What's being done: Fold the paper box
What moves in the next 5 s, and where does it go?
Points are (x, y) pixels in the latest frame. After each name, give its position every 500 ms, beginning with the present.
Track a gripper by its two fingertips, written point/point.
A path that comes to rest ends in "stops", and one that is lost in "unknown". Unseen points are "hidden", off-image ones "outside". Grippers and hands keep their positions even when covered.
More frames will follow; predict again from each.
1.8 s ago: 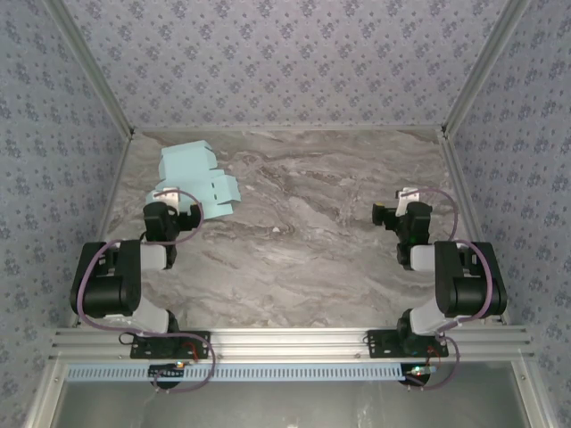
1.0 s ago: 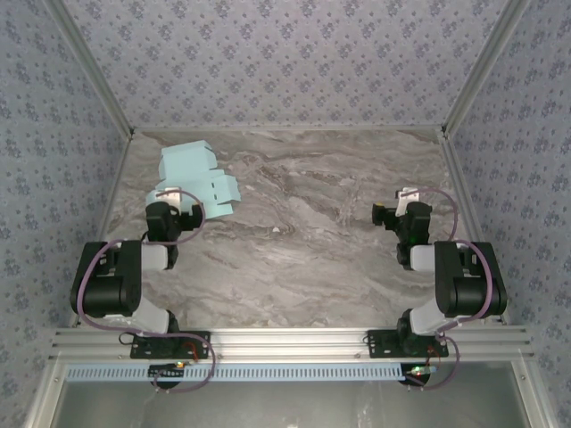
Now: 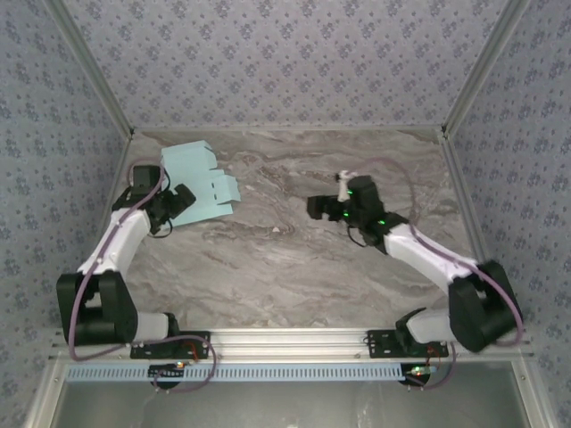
light blue paper box: (192, 186) (192, 186) (238, 208) (269, 227) (277, 234) (277, 234) (275, 234) stops
robot's left gripper: (163, 220)/(187, 199) (171, 187)/(193, 168) (221, 204)/(243, 188) (266, 235)/(291, 226) (235, 209)/(258, 198) (229, 246)/(255, 237) (214, 258)/(242, 251) (213, 258)/(241, 252) (207, 251)/(236, 248) (207, 249)/(236, 246) (205, 246)/(234, 243)
robot's right gripper: (311, 201)/(339, 199) (258, 202)/(285, 199) (276, 220)/(303, 219) (328, 219)/(351, 228) (319, 202)/(333, 208) (317, 227)/(334, 231) (303, 217)/(319, 215) (303, 230)/(316, 227) (304, 236)/(314, 236) (301, 247)/(308, 249) (302, 254)/(306, 255)

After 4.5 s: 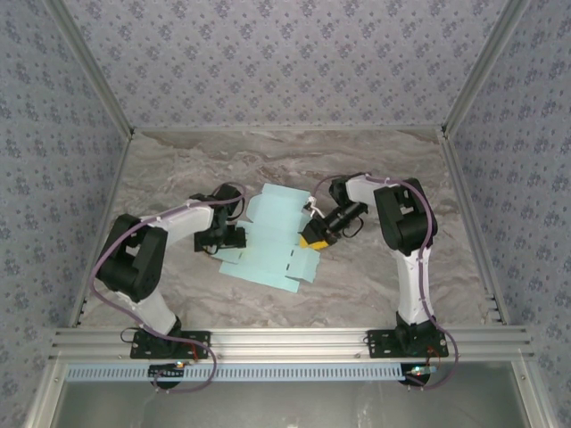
light blue paper box: (272, 239) (273, 236) (274, 233) (281, 228) (309, 212) (333, 200) (341, 202) (349, 203) (320, 182) (283, 172) (268, 172)
robot's left gripper: (207, 249)/(236, 246) (205, 246)/(234, 243) (203, 227)/(234, 220) (214, 215)/(241, 204) (251, 225)/(275, 239) (290, 213)/(306, 244) (307, 200)/(321, 225) (314, 206)/(316, 209) (287, 184)/(289, 185) (252, 189)/(253, 189) (251, 189)/(251, 188)
robot's right gripper: (301, 247)/(308, 249) (302, 254)/(306, 255) (300, 258)/(301, 258) (306, 237)/(307, 237) (321, 209)/(321, 210) (330, 208)/(330, 208) (329, 207)/(329, 207) (326, 206)/(327, 206) (336, 180)/(351, 196) (350, 191)/(366, 203) (312, 205)/(316, 233)

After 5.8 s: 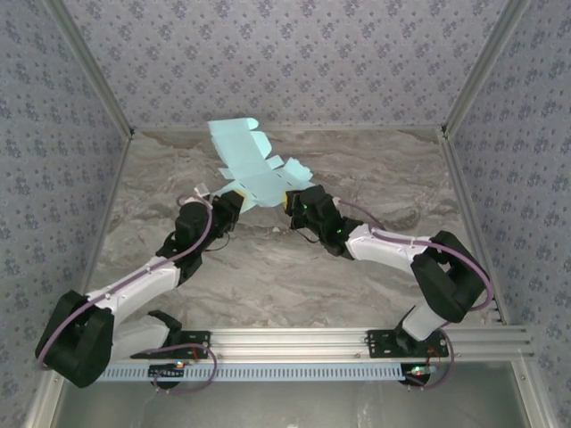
light blue paper box: (255, 169) (284, 194) (302, 238) (314, 254) (314, 259) (312, 245) (316, 217) (318, 222) (320, 228) (324, 233) (329, 234)
robot's left gripper: (243, 197)/(243, 194) (213, 220)/(225, 200) (212, 197)/(240, 201) (260, 212)/(278, 232) (262, 226)/(277, 240) (274, 230)/(274, 230) (273, 219)/(273, 219) (274, 221)/(274, 221) (278, 226)/(279, 227) (275, 224)/(281, 229) (270, 224)/(286, 234)
robot's right gripper: (286, 195)/(286, 196) (312, 182)/(313, 182) (321, 207)/(321, 207) (315, 216)/(316, 216) (308, 221)/(308, 221) (307, 218)/(308, 208) (305, 204)/(314, 186) (304, 195)/(320, 199) (304, 190)/(309, 208) (302, 200)/(302, 201) (306, 198)/(307, 199)

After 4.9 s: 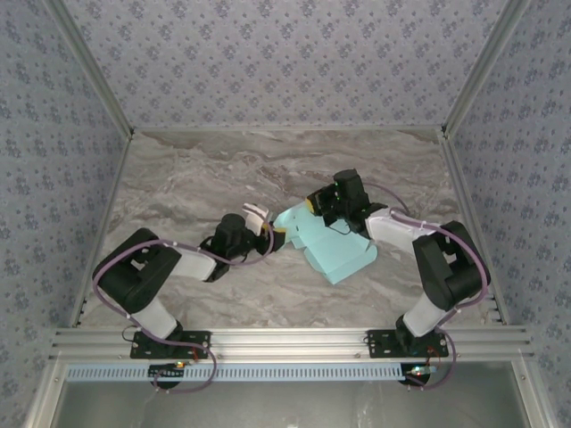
light blue paper box: (329, 236) (327, 224) (325, 212) (326, 205) (327, 205) (328, 207) (329, 205) (329, 202) (329, 201) (328, 200) (319, 199)
robot's left gripper: (273, 224)/(285, 231) (264, 222)/(281, 235) (273, 219)/(288, 233) (287, 212)/(299, 226) (291, 210)/(304, 224) (288, 213)/(301, 226) (289, 217)/(301, 230) (286, 219)/(298, 233) (294, 213)/(301, 222) (304, 224)/(309, 229) (279, 206)/(295, 219)
robot's right gripper: (307, 200)/(307, 201) (302, 187)/(303, 187) (303, 191)/(303, 192) (304, 191)/(305, 192) (304, 190)/(305, 192) (300, 191)/(302, 194) (299, 193)/(301, 194) (304, 188)/(305, 190) (306, 189)/(306, 191) (307, 193)/(308, 194) (299, 190)/(299, 191)

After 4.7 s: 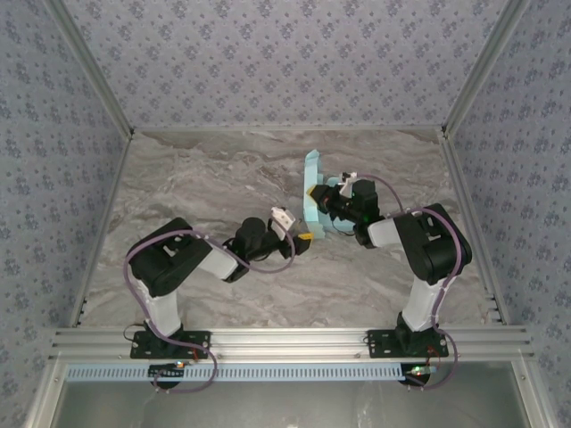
light blue paper box: (327, 199) (313, 200) (311, 198) (311, 197) (308, 196) (303, 195) (298, 194) (304, 202) (312, 213) (312, 226) (310, 233)
robot's left gripper: (300, 220)/(312, 234) (270, 205)/(288, 217) (256, 196)/(273, 202) (266, 204)/(281, 209) (268, 207)/(282, 211) (260, 205)/(275, 207) (261, 206)/(271, 208) (264, 209)/(267, 210) (270, 209)/(270, 209) (272, 213)/(272, 213) (271, 214)/(271, 214)
robot's right gripper: (307, 191)/(307, 192) (295, 190)/(295, 190) (287, 186)/(288, 189) (288, 184)/(289, 189) (288, 185)/(288, 187) (282, 180)/(282, 181) (279, 184)/(279, 186) (291, 182)/(292, 190) (332, 157)/(342, 161) (329, 204)/(335, 188) (317, 203)/(317, 189)

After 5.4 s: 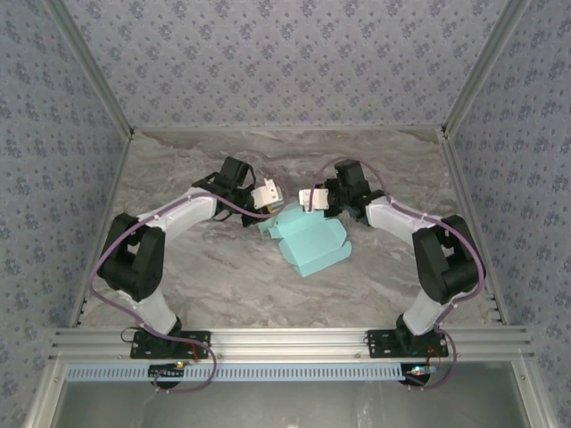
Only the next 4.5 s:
light blue paper box: (309, 235) (309, 235) (309, 234) (310, 233) (311, 253) (312, 270) (315, 275) (315, 267) (315, 260) (319, 263)
robot's left gripper: (271, 213)/(271, 214) (246, 205)/(254, 213) (249, 192)/(258, 201) (265, 197)/(270, 207) (259, 231)/(264, 242) (260, 237)/(265, 249) (261, 238)/(267, 250) (262, 240)/(268, 251) (268, 239)/(272, 249) (283, 249)/(285, 256)
robot's right gripper: (312, 199)/(312, 192) (317, 196)/(317, 191) (317, 199)/(317, 194) (320, 201)/(320, 196) (319, 214)/(318, 209) (330, 236)/(329, 230) (320, 233)/(320, 232) (320, 221)/(320, 220) stops

